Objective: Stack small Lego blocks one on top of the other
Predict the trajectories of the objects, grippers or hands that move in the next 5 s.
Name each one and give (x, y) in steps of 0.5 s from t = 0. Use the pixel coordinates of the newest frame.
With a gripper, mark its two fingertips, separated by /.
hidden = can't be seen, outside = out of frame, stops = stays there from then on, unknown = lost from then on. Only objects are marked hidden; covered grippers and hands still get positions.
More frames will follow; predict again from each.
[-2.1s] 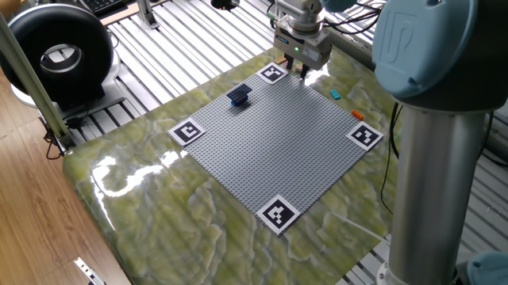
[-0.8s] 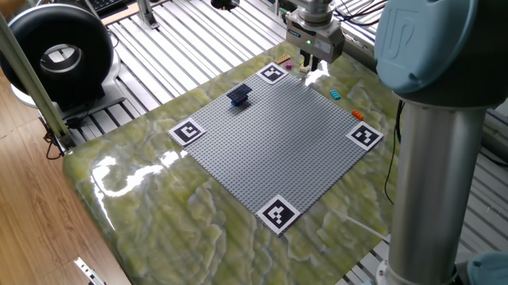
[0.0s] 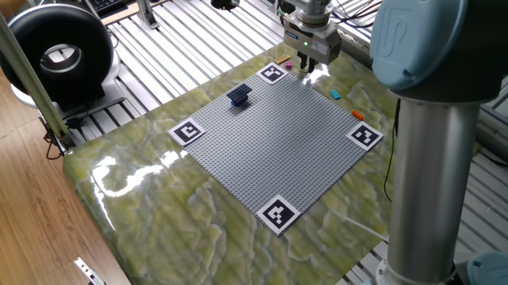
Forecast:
robot gripper: (302, 69)/(310, 73) (305, 73)/(313, 77) (307, 73)/(315, 77) (306, 69)/(315, 76) (304, 64)/(315, 74) (306, 66)/(317, 76) (306, 68)/(317, 77) (309, 70)/(320, 80) (315, 74)/(325, 83) (312, 74)/(322, 84) (304, 72)/(315, 83)

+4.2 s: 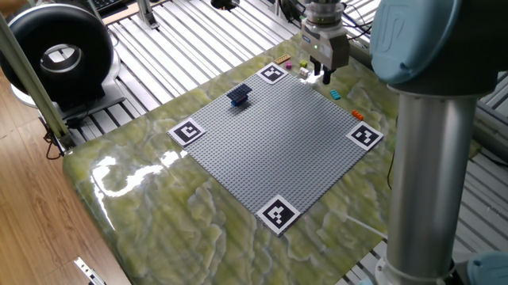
robot gripper: (317, 75)/(326, 84) (309, 74)/(319, 83) (301, 72)/(313, 83) (295, 71)/(308, 83) (301, 74)/(313, 86) (304, 73)/(318, 85) (305, 69)/(318, 82) (302, 60)/(315, 73) (301, 59)/(314, 71) (304, 63)/(313, 73) (302, 64)/(311, 73)

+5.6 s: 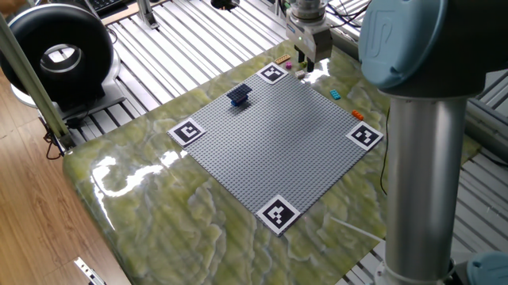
robot gripper: (301, 63)/(310, 72) (301, 64)/(309, 72) (300, 65)/(308, 74) (295, 66)/(302, 77) stops

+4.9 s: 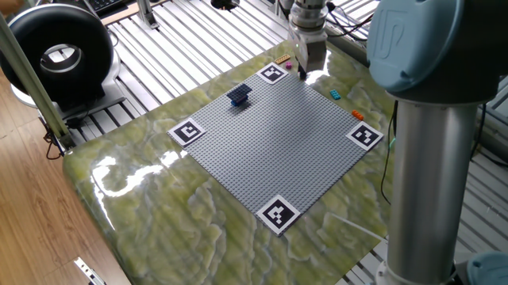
small white Lego brick: (302, 75) (293, 71) (284, 69) (266, 71) (250, 74) (240, 77) (239, 81) (239, 85) (239, 89) stops
robot gripper: (300, 73)/(303, 80) (293, 69)/(293, 76) (285, 67)/(284, 73) (269, 69)/(265, 74) (253, 72)/(247, 78) (244, 75)/(237, 80) (242, 79)/(236, 84) (242, 83)/(236, 89) (242, 87)/(236, 93) stops

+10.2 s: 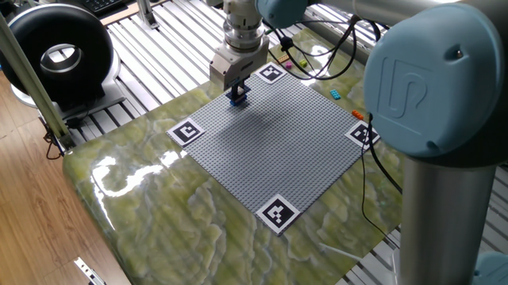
robot gripper: (241, 88)/(234, 93) (241, 88)/(234, 93) (241, 88)/(234, 93) (240, 87)/(233, 93) (240, 87)/(234, 93) (240, 86)/(234, 93) (244, 83)/(238, 89) (245, 80)/(239, 86) (244, 78)/(239, 83) (244, 75)/(239, 79) (244, 73)/(240, 77)

